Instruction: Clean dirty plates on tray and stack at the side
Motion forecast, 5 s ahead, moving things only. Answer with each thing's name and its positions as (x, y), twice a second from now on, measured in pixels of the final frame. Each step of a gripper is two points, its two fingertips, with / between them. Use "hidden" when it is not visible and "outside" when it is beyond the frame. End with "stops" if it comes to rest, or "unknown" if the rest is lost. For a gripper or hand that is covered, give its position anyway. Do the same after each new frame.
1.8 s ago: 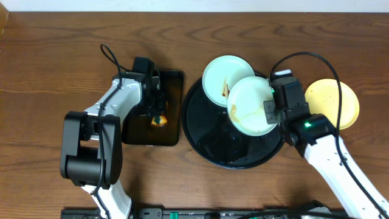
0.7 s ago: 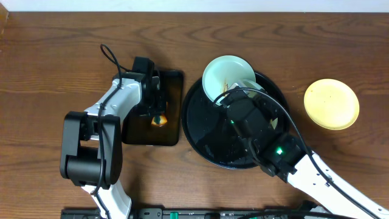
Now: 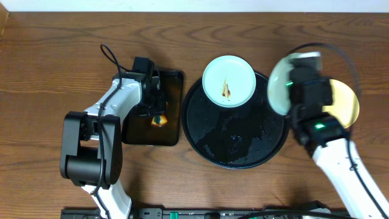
pale green plate: (291, 85) hidden hidden hidden hidden hidden hidden hidden (388, 148) (388, 148) (359, 122)
robot's right gripper: (321, 76)/(321, 76) (368, 96)/(368, 96) (337, 105)/(344, 108) (330, 108)/(345, 115) (381, 122)/outside outside outside (382, 137)/(388, 144) (381, 142)/(381, 142) (383, 125)/(383, 125) (353, 82)/(353, 82)

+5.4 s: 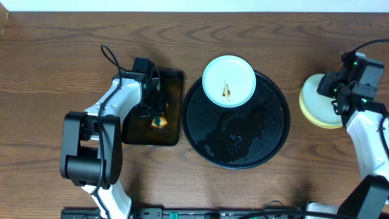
pale green plate: (229, 81) (229, 81) (228, 82) (227, 84) (226, 85) (230, 94) (233, 103) (236, 110) stops
green and yellow sponge: (159, 114) (159, 114) (159, 114) (159, 114) (159, 114) (161, 111) (162, 107) (165, 101) (164, 84) (154, 65) (150, 55)
robot's left gripper: (158, 115)/(159, 115) (158, 115)/(159, 115) (158, 115)/(159, 115) (158, 115)/(159, 115) (158, 115)/(159, 115) (158, 115)/(159, 115) (158, 115)/(159, 115) (168, 101)/(169, 101) (158, 81)/(160, 81) (150, 67)/(151, 67) (144, 55)/(146, 55)
robot's right gripper: (329, 78)/(330, 78) (299, 89)/(306, 90) (263, 70)/(276, 68) (252, 76)/(263, 77) (251, 86)/(251, 86) (256, 102)/(256, 102) (263, 113)/(263, 113) stops

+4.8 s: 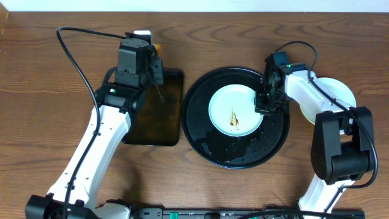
pale green plate: (236, 110) (236, 110) (236, 110) (236, 110) (225, 117) stops
green and yellow sponge: (152, 57) (150, 60) (157, 98) (170, 96) (210, 100) (229, 122) (227, 123) (206, 109) (187, 107) (167, 106) (159, 106)
robot's left gripper: (147, 59)/(149, 59) (142, 58)/(143, 58) (155, 97)/(156, 97) (168, 94)/(169, 94) (208, 100)/(209, 100) (229, 122)/(230, 122) (222, 121)/(223, 122) (203, 106)/(204, 107) (169, 91)/(171, 91) (158, 105)/(159, 105) (152, 107)/(153, 107)
robot's right gripper: (263, 113)/(263, 113) (263, 112)/(263, 112) (263, 113)/(263, 113) (263, 113)/(263, 113) (252, 116)/(252, 116) (251, 116)/(251, 116) (251, 116)/(251, 116) (248, 117)/(255, 117) (248, 116)/(254, 116) (249, 116)/(251, 117) (249, 116)/(249, 116)

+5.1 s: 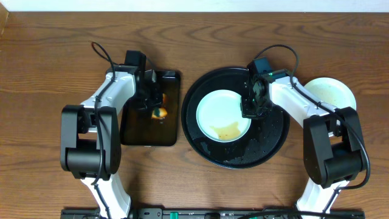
pale green plate: (224, 116) (224, 116) (224, 116) (227, 109) (248, 91) (256, 81) (260, 74) (268, 73) (282, 99) (270, 105) (270, 105)
green and yellow sponge: (159, 106) (160, 109) (171, 108) (166, 110) stops
robot's left gripper: (156, 107)/(157, 106) (158, 109)/(159, 109) (170, 107)/(171, 107) (158, 109)/(166, 109) (156, 107)/(165, 107) stops
robot's right gripper: (249, 116)/(249, 116) (249, 116)/(249, 116) (249, 115)/(249, 115) (253, 106)/(253, 106) (276, 79)/(276, 79) (294, 66)/(294, 66) (282, 63)/(282, 63) (290, 63)/(290, 63) (340, 73)/(341, 73) (315, 84)/(321, 85) (298, 98)/(303, 99)

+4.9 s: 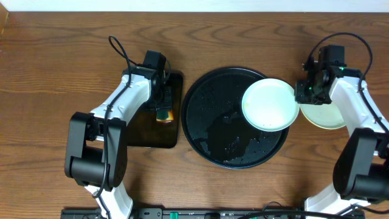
pale green plate: (270, 105) (270, 105) (270, 102) (296, 88) (310, 95) (324, 101) (327, 103) stops
robot's left gripper: (156, 107)/(166, 107) (156, 107)/(166, 107) (156, 108)/(166, 108) (156, 108)/(166, 108) (156, 108)/(166, 108) (153, 108)/(169, 107) (144, 96)/(166, 96) (127, 117)/(151, 113) (119, 123)/(144, 120) stops
robot's right gripper: (298, 97)/(305, 98) (296, 103)/(300, 103) (295, 105)/(295, 105) (331, 93)/(331, 93) (359, 105)/(360, 105) (336, 96)/(346, 102) (292, 91)/(311, 93) (277, 105)/(307, 104) (282, 114)/(315, 111) (287, 129)/(321, 127) (287, 130)/(321, 128)

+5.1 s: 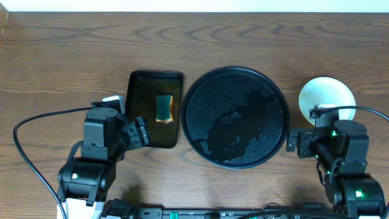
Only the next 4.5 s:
robot's left gripper: (117, 124)/(143, 121) (117, 125)/(143, 121) (117, 125)/(143, 121) (117, 125)/(143, 121) (117, 125)/(143, 121) (113, 134)/(139, 130) (105, 138)/(129, 132) (103, 126)/(128, 122) stops
robot's right gripper: (288, 125)/(323, 122) (284, 120)/(321, 113) (275, 128)/(309, 121) stops

